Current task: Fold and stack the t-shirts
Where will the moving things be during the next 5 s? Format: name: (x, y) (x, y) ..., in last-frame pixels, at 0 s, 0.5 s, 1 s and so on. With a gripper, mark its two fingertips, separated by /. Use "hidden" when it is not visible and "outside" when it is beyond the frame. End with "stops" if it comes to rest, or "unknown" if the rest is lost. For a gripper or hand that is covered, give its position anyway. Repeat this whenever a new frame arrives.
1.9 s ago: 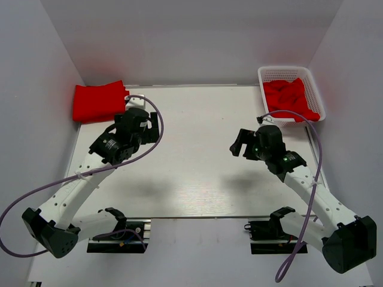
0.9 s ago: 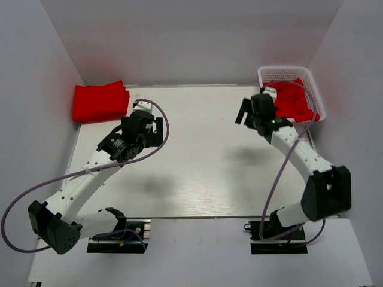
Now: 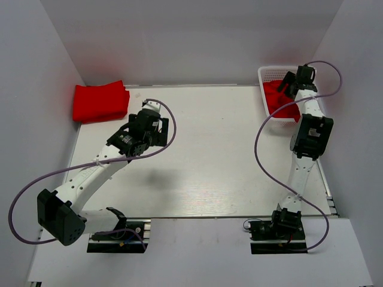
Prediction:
red t-shirt: (289, 100) (289, 100) (289, 100) (288, 96) (294, 78) (283, 69) (223, 109) (211, 151) (210, 157) stops
robot's left gripper: (141, 134)/(162, 136) (143, 135)/(164, 138) (144, 136)/(164, 140) (145, 137)/(165, 141) (144, 136)/(164, 139) (137, 145)/(159, 146) (132, 153)/(154, 151) (133, 158)/(154, 156) (146, 160)/(166, 161) (165, 169)/(183, 174) (191, 183)/(207, 193)
robot's right gripper: (280, 91)/(295, 98) (277, 88)/(291, 95) (285, 91)/(285, 91) (291, 80)/(292, 81) (313, 46)/(314, 46) (306, 6)/(307, 6) (240, 61)/(241, 61) (215, 146)/(228, 147) (233, 130)/(251, 130) (242, 153)/(261, 154) (237, 166)/(254, 168)

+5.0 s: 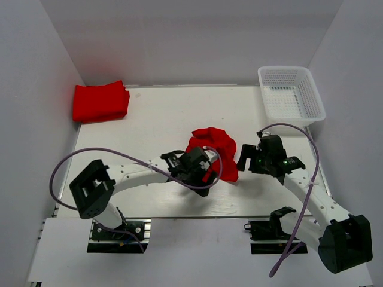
red t-shirt: (210, 157) (210, 157) (210, 157) (210, 157) (210, 157) (210, 157) (212, 153) (207, 144) (192, 114) (200, 108) (209, 122)
robot's left gripper: (191, 183)/(207, 193) (190, 183)/(205, 192) (199, 185)/(203, 188) (196, 184)/(196, 184) (199, 181)/(199, 181) (199, 181)/(199, 181) (191, 172)/(191, 172) (150, 114)/(150, 114) (68, 79)/(68, 79) (21, 60)/(21, 60) (65, 68)/(65, 68)
robot's right gripper: (237, 166)/(254, 168) (243, 163)/(261, 167) (245, 165)/(264, 170) (240, 166)/(257, 170) (228, 173)/(243, 177) (230, 178)/(232, 179) (236, 164)/(236, 164) (271, 110)/(271, 110) (330, 78)/(330, 78) outside (381, 64)/(381, 64)

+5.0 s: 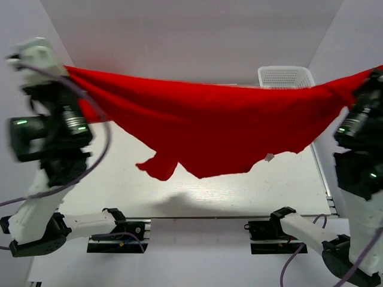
red t-shirt: (209, 121) (203, 130) (197, 138) (197, 138) (197, 138) (197, 138) (197, 138) (199, 138) (208, 142) (210, 144) (211, 144)
robot's left gripper: (55, 65)/(55, 65) (123, 104)/(123, 104) (128, 116)/(128, 116) (134, 113)/(134, 113) (122, 119)/(139, 116) (113, 108)/(132, 102) (141, 120)/(158, 118) (150, 139)/(165, 137) (171, 157)/(186, 157) (159, 153)/(178, 151) (127, 166)/(145, 158)
robot's right gripper: outside (287, 87)/(287, 87) (269, 79)/(269, 79) (258, 75)/(258, 75) (240, 79)/(258, 75) (218, 91)/(237, 85) (201, 143)/(216, 140) (204, 148)/(220, 148) (220, 138)/(235, 141) (229, 136)/(246, 137) (215, 160)/(232, 156)

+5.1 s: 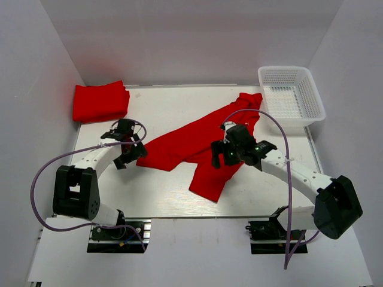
red t-shirt: (211, 144) (211, 144) (211, 144) (211, 144) (211, 144) (211, 144) (211, 140) (207, 127) (194, 111) (184, 95) (177, 104)
robot's left gripper: (126, 167)/(143, 158) (136, 166)/(144, 161) (145, 158)/(145, 158) (147, 162)/(147, 162) (149, 164)/(149, 164) (151, 165)/(151, 165) (149, 165)/(149, 165) (131, 90)/(131, 90) (102, 57)/(102, 57) (42, 34)/(42, 34) (38, 31)/(38, 31)
robot's right gripper: (212, 163)/(229, 158) (211, 169)/(228, 164) (210, 186)/(226, 178) (204, 195)/(222, 190) (208, 196)/(226, 196) (213, 197)/(221, 197) (221, 192)/(221, 192) (261, 139)/(261, 139) (341, 83)/(341, 83) (365, 33)/(365, 33) (354, 28)/(354, 28)

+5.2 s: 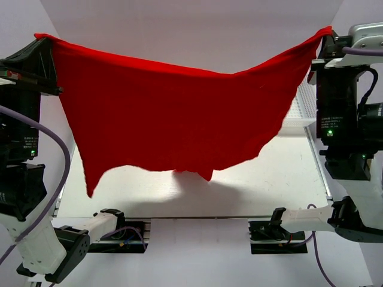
red t-shirt: (175, 114) (179, 114) (184, 116) (184, 115) (188, 88) (194, 68) (193, 121) (196, 145) (196, 145) (196, 143) (195, 138)
robot's left gripper: (44, 34)/(44, 34) (57, 47)/(57, 47) (55, 44)/(55, 44) (113, 36)/(113, 36) (115, 22)/(115, 22) (117, 47)/(117, 47) (139, 155)/(139, 155) (139, 176)/(139, 176) (136, 182)/(136, 182) (131, 177)/(131, 177) (129, 164)/(129, 164)
robot's right gripper: (333, 30)/(333, 30) (369, 48)/(369, 48) (352, 36)/(352, 36) (273, 33)/(273, 33) (264, 16)/(264, 16) (283, 46)/(283, 46) (251, 159)/(251, 159) (251, 181)/(251, 181) (254, 190)/(254, 190) (259, 191)/(259, 191) (261, 166)/(261, 166)

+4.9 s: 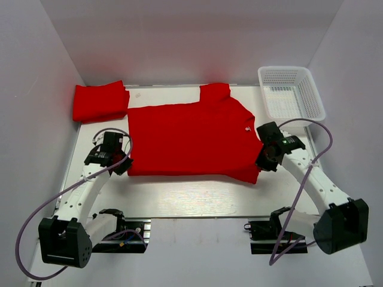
red t-shirt: (195, 139) (194, 136) (194, 133) (194, 132) (194, 132) (194, 132) (194, 132) (194, 132) (194, 136) (195, 148) (199, 154)
robot's left gripper: (129, 167)/(129, 167) (130, 157)/(130, 157) (131, 149)/(131, 149) (132, 147)/(132, 147) (134, 147)/(134, 147) (124, 148)/(138, 137) (122, 139)/(137, 128) (138, 149)/(154, 141) (137, 159)/(153, 151) (128, 184)/(144, 174) (120, 172)/(138, 161)
robot's right gripper: (261, 168)/(261, 168) (261, 149)/(261, 149) (257, 137)/(257, 137) (252, 133)/(252, 133) (248, 130)/(248, 130) (242, 126)/(248, 127) (230, 119)/(247, 123) (227, 139)/(243, 143) (233, 149)/(249, 155) (241, 166)/(255, 176) (241, 168)/(257, 176)

